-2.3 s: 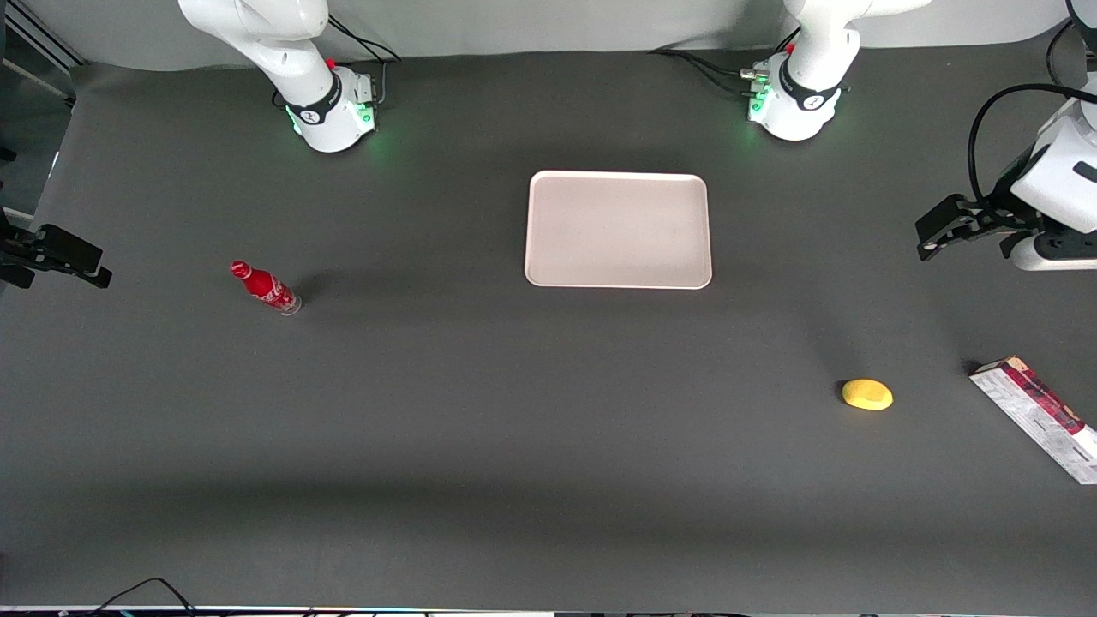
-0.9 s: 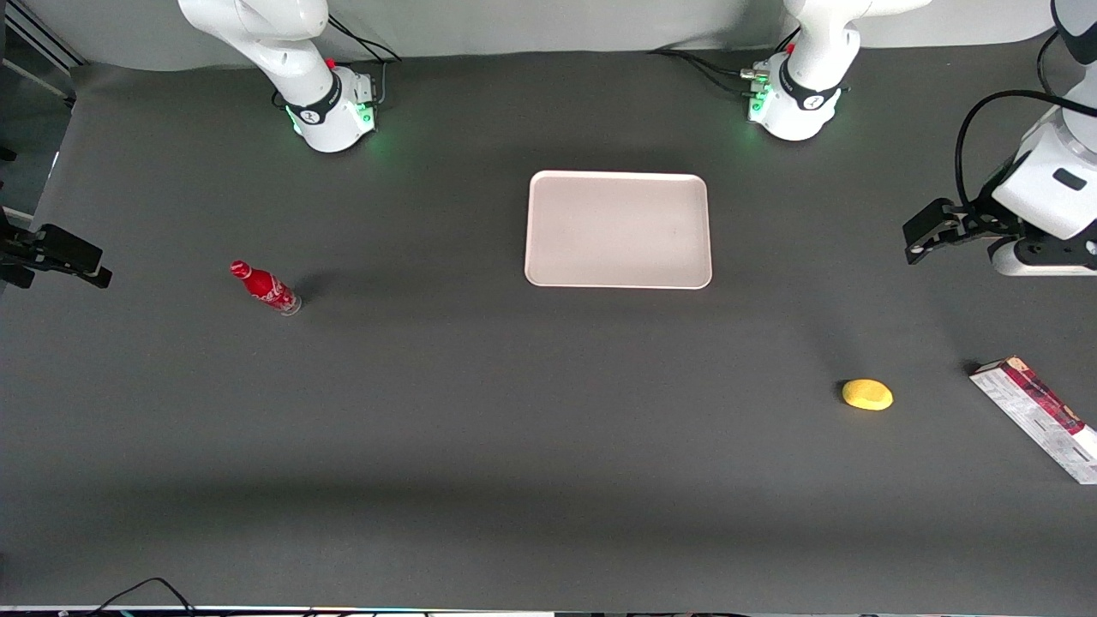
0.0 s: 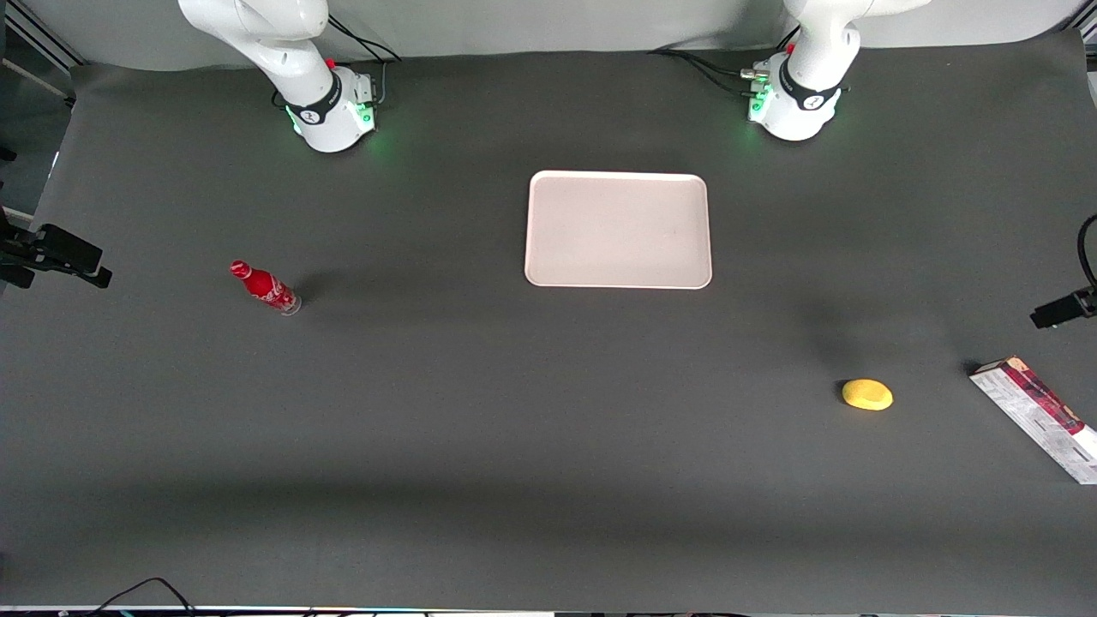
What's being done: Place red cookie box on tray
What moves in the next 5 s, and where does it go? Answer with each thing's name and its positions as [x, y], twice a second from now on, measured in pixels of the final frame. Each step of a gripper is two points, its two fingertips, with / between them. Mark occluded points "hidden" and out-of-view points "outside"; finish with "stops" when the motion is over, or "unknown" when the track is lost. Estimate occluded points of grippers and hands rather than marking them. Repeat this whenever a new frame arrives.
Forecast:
red cookie box: [1046, 420] [1046, 420] [1046, 420] [1046, 420] [1046, 420] [1046, 420] [1047, 417] [1081, 379] hidden [1040, 250] [864, 242]
gripper: [1037, 321]/outside [1043, 355]/outside [1032, 385]/[1079, 365] [1034, 407]/[1081, 387] [1021, 427]/[1065, 407] [1024, 433]/[1059, 418] [1042, 433]/[1050, 431] [1066, 396]/[1073, 396] outside [1064, 263]/[1072, 262] [844, 254]/[852, 255]

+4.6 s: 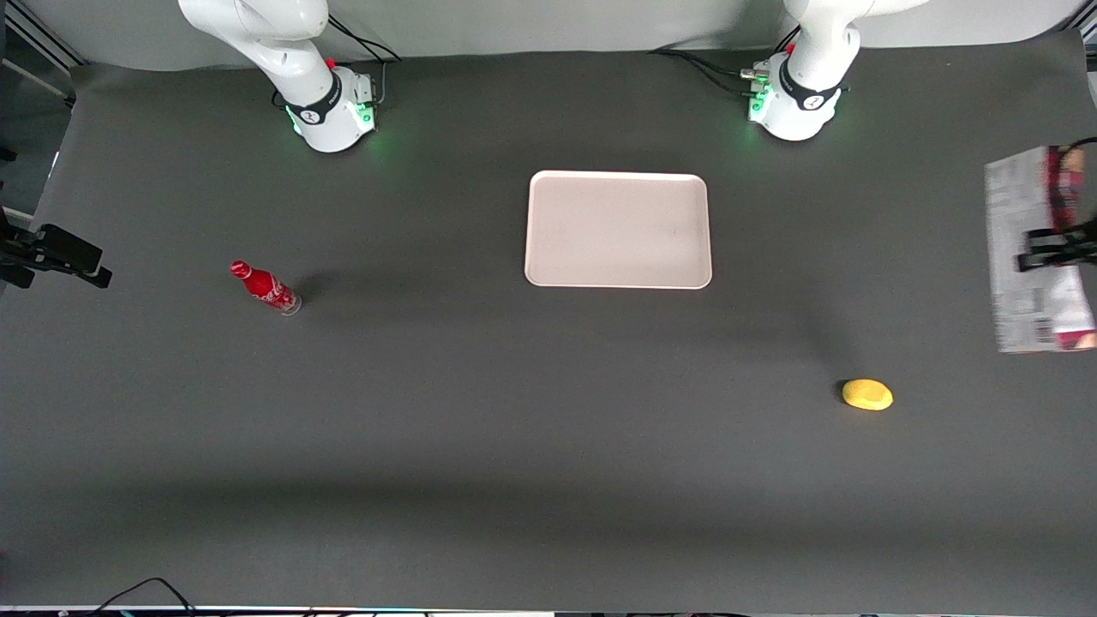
red cookie box: [1040, 250] [827, 238] [706, 225] [675, 216] [681, 212] [682, 209] [680, 209] stops
gripper: [1015, 264]/[1023, 264] [802, 251]/[808, 252] [693, 224]/[698, 225] [670, 223]/[675, 223] [677, 217]/[681, 217] [677, 215]/[681, 216] [675, 215]/[679, 216] [668, 216]/[675, 217] [651, 219]/[684, 221] [651, 229]/[697, 229] [709, 220]/[769, 221]

